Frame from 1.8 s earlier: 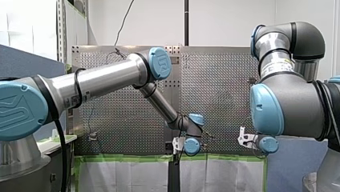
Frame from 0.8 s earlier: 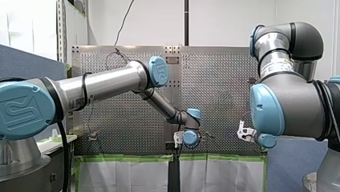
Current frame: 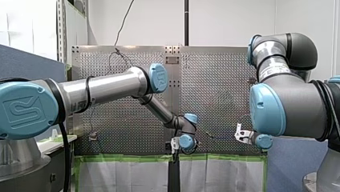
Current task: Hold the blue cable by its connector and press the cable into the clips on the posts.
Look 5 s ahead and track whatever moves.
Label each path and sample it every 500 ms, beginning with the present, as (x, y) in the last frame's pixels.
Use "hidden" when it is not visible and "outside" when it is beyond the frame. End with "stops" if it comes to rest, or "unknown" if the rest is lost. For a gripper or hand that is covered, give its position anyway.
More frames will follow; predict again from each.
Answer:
robot's left gripper: (194, 144) (195, 137) (193, 135) (192, 131) (193, 135) (197, 138) (206, 138) (211, 138) (212, 138) (212, 138) (212, 124)
robot's right gripper: (247, 135) (246, 131) (245, 127) (245, 129) (245, 129) (244, 129) stops

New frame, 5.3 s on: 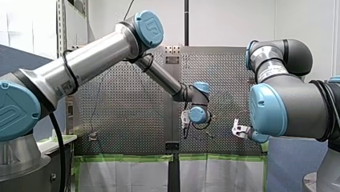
robot's left gripper: (208, 117) (200, 106) (194, 95) (191, 84) (185, 73) (173, 65) (158, 80) (151, 103) (143, 114) (135, 125) (135, 126)
robot's right gripper: (242, 131) (240, 131) (238, 131) (238, 131) (236, 130) (235, 131) (234, 130) (237, 130) (236, 122) (233, 109) (232, 107)

